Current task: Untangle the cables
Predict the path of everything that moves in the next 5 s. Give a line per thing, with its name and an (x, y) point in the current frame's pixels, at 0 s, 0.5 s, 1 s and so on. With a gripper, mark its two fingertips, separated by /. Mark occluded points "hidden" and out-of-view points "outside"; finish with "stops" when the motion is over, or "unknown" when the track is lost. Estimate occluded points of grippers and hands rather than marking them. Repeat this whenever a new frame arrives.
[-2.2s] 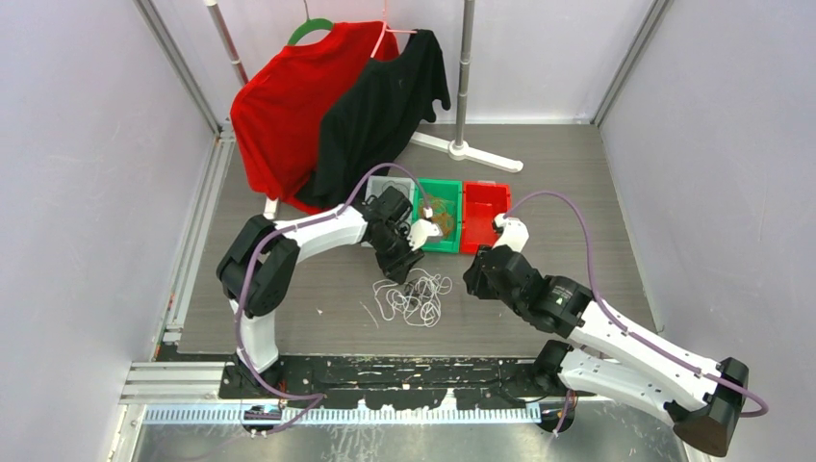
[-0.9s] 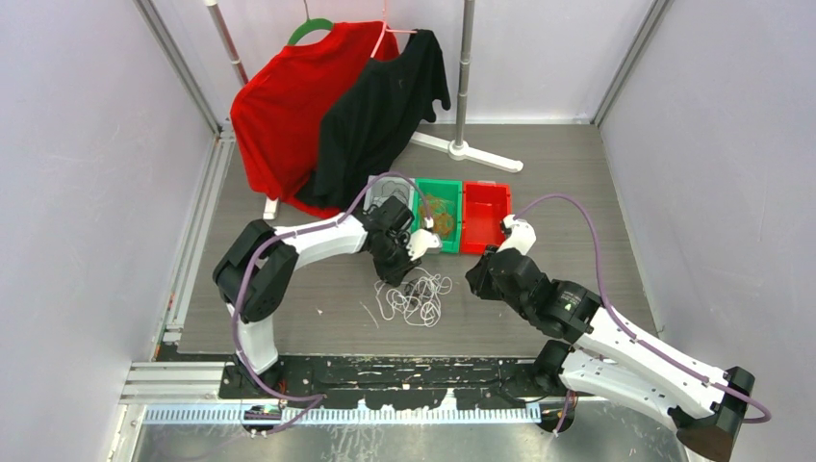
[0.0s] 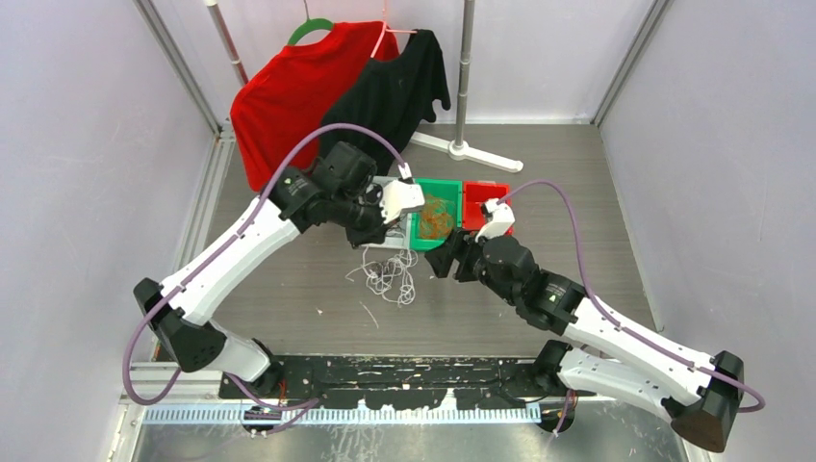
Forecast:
white cable: (390, 271) (377, 268) (377, 246) (379, 222) (379, 189) (350, 141) (361, 177) (370, 203) (378, 226) (381, 226) (376, 209)
white cable: (385, 277) (378, 277) (374, 268) (371, 257) (385, 241) (387, 260) (373, 284) (372, 290) (373, 294) stops
white cable: (399, 286) (387, 282) (382, 272) (377, 260) (384, 251) (408, 271) (394, 292) stops
thin black cable: (389, 274) (379, 274) (373, 271) (368, 267) (376, 255) (387, 269) (389, 275) stops
robot's left gripper: (384, 239)/(384, 240) (377, 221)/(377, 222) (379, 209)/(379, 210) (379, 176)/(380, 177) (358, 98)/(359, 100) (319, 37)/(320, 39) (356, 100)/(357, 101) (375, 169)/(376, 171) (381, 180)/(382, 181) (387, 179)/(388, 181) (372, 158)/(372, 160)
robot's right gripper: (427, 253)/(453, 252) (394, 244)/(420, 236) (380, 227)/(408, 222) (390, 244)/(416, 241) (406, 255)/(430, 256) (417, 259)/(443, 261) (401, 250)/(432, 243) (401, 209)/(429, 196) (369, 232)/(383, 210) (333, 236)/(346, 220) (353, 250)/(366, 246)

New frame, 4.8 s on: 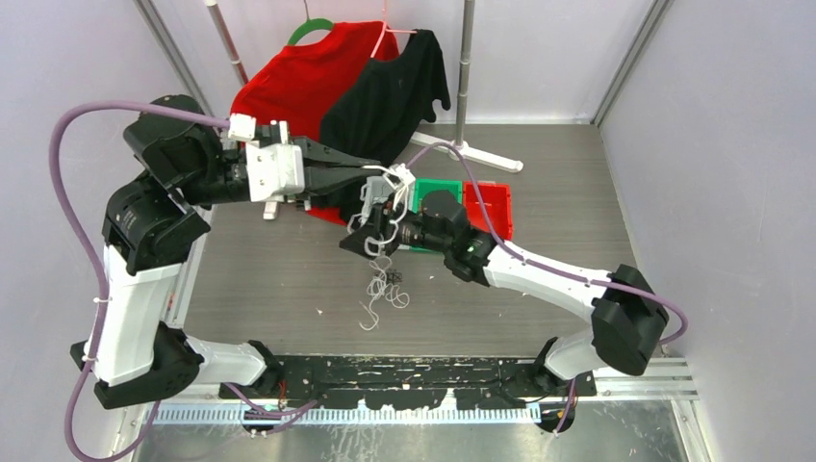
white cable: (383, 213) (369, 204) (345, 183) (355, 199) (370, 230) (373, 233) (376, 231) (396, 229) (418, 228) (464, 226) (481, 212)
robot's left gripper: (380, 166)/(380, 168) (357, 143)/(357, 145) (318, 81)/(319, 83) (351, 155)/(352, 156) (367, 183)/(368, 184) (373, 191)/(373, 192) (377, 197)/(377, 198) (383, 196)/(383, 198) (372, 174)/(385, 208) (350, 180)/(370, 226) (321, 174)/(348, 211)
robot's right gripper: (341, 242)/(354, 233) (363, 259)/(377, 256) (364, 269)/(383, 267) (363, 243)/(388, 232) (409, 252)/(436, 229) (388, 266)/(400, 237) (369, 249)/(380, 227) (346, 241)/(356, 222) (375, 216)/(375, 216) (479, 182)/(480, 182) (499, 179)/(500, 179)

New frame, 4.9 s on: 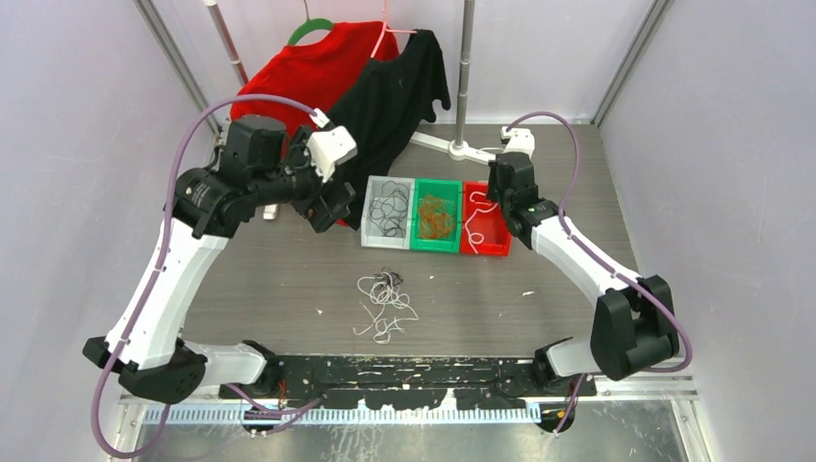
white cable: (479, 218) (488, 183) (484, 214) stops
white cable: (383, 308) (383, 308) (383, 308) (383, 308) (383, 308) (383, 308) (383, 307) (376, 304) (364, 301) (349, 295) (351, 268)
thin black cable: (390, 277) (390, 277) (390, 277) (390, 277) (390, 277) (390, 277) (388, 278) (362, 285) (359, 293) (367, 307) (352, 289)
robot's left gripper: (323, 172)/(349, 210) (321, 182)/(346, 219) (321, 182)/(347, 219) (322, 181)/(347, 219) (320, 189)/(344, 224) (313, 212)/(336, 237) (314, 219)/(336, 243) (321, 234)/(336, 266) (342, 233)/(350, 267) (355, 245)/(357, 253) (359, 213)/(359, 214)
robot's right gripper: (497, 179)/(497, 179) (500, 151)/(501, 151) (499, 193)/(500, 193) (487, 201)/(507, 204) (449, 209)/(466, 208) (387, 281)/(399, 275) (384, 275)/(385, 274) (368, 260)/(369, 259) (351, 262)/(352, 262) (341, 261)/(341, 260) (343, 262)/(348, 258)

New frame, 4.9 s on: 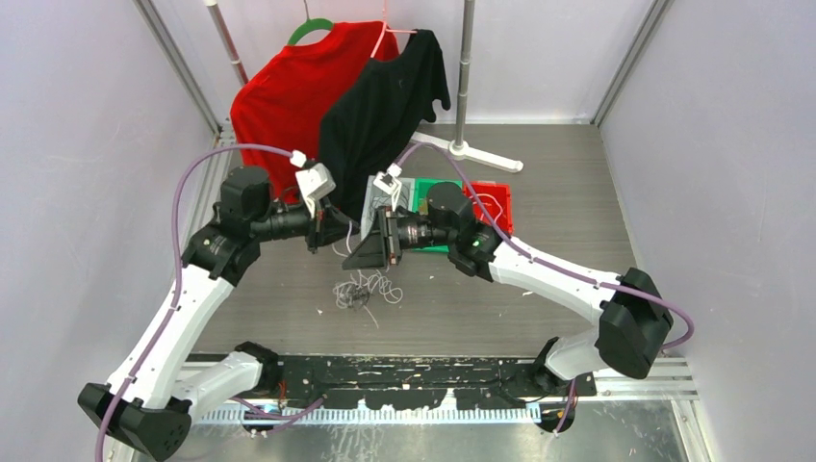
white cable: (349, 274) (356, 250) (353, 251) (353, 218) (349, 252) (363, 247) (363, 254) (362, 259) (359, 259) (354, 263) (348, 265)
thin black cable: (356, 295) (341, 270) (340, 286) (354, 239) (332, 269) (358, 266) (357, 273) (355, 277) (349, 276) (344, 275) (340, 270)
robot's left gripper: (359, 227)/(359, 227) (358, 196)/(358, 197) (354, 183)/(354, 184) (348, 159)/(349, 160) (348, 165)/(349, 166) (353, 175)/(353, 176) (355, 180)/(356, 181) stops
robot's right gripper: (343, 264)/(347, 260) (341, 247)/(347, 244) (326, 267)/(335, 261) (346, 284)/(357, 279) (363, 274)/(375, 264) (365, 237)/(381, 221) (377, 225)/(391, 210) (349, 219)/(361, 208) (355, 213)/(369, 201) (345, 224)/(357, 213) (323, 244)/(336, 235)

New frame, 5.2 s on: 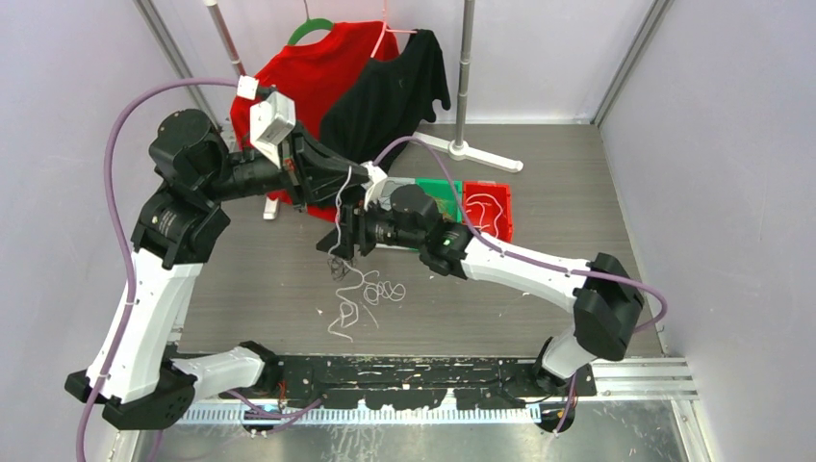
white cable: (345, 267) (362, 241) (352, 241) (357, 236) (353, 230) (345, 225) (336, 204) (310, 155) (280, 142) (246, 143) (258, 165)
thin black cable: (338, 267) (387, 305) (363, 303) (367, 288) (361, 280) (349, 274) (348, 279) (357, 277) (360, 274) (328, 262) (306, 300)
robot's left gripper: (368, 172)/(368, 173) (358, 145)/(358, 146) (352, 142)/(352, 143) (358, 164)/(359, 165) (358, 160)/(358, 161) (352, 148)/(352, 149) (337, 115)/(337, 116) (280, 28)/(281, 29) outside outside outside
robot's right gripper: (318, 245)/(330, 236) (334, 266)/(345, 260) (359, 276)/(375, 269) (370, 265)/(386, 246) (351, 275)/(363, 255) (333, 265)/(340, 257) (336, 268)/(343, 263) (345, 281)/(356, 277) (347, 285)/(361, 279) (353, 287)/(366, 282) (350, 283)/(369, 271)

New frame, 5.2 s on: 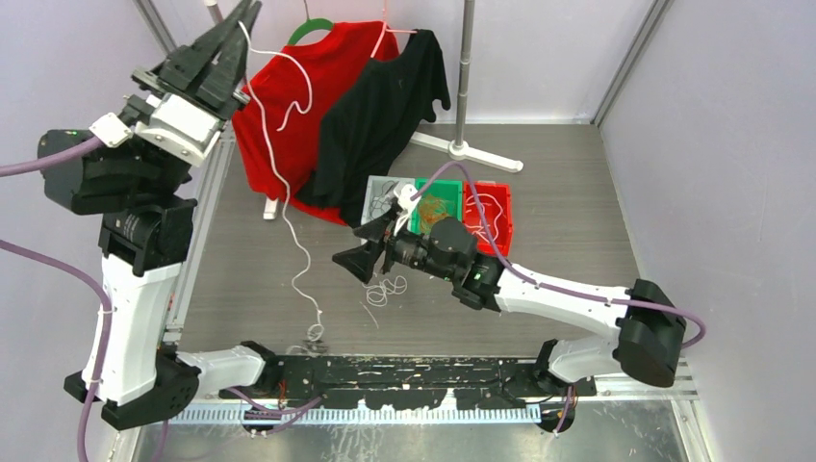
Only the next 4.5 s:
white cable: (289, 185) (331, 176) (333, 207) (332, 212) (336, 222) (348, 249) (358, 277) (366, 280) (365, 278) (361, 275)
thin black cable: (314, 346) (387, 302) (365, 305) (365, 303) (365, 302) (367, 300) (370, 301) (371, 302) (366, 301) (360, 299)
robot's left gripper: outside (289, 46)/(290, 47) (315, 90)/(316, 91) (315, 109)/(316, 110) (317, 112)/(317, 113) (338, 198)/(340, 201) (354, 237)/(357, 247) (358, 243)/(364, 255) (356, 235)/(356, 236) (357, 236)/(357, 237)
robot's right gripper: (334, 256)/(353, 231) (329, 273)/(342, 247) (346, 254)/(347, 252) (341, 266)/(355, 250) (342, 267)/(343, 266) (356, 258)/(356, 258) (356, 264)/(356, 264) (355, 265)/(355, 265) (355, 265)/(355, 264) (351, 265)/(361, 251)

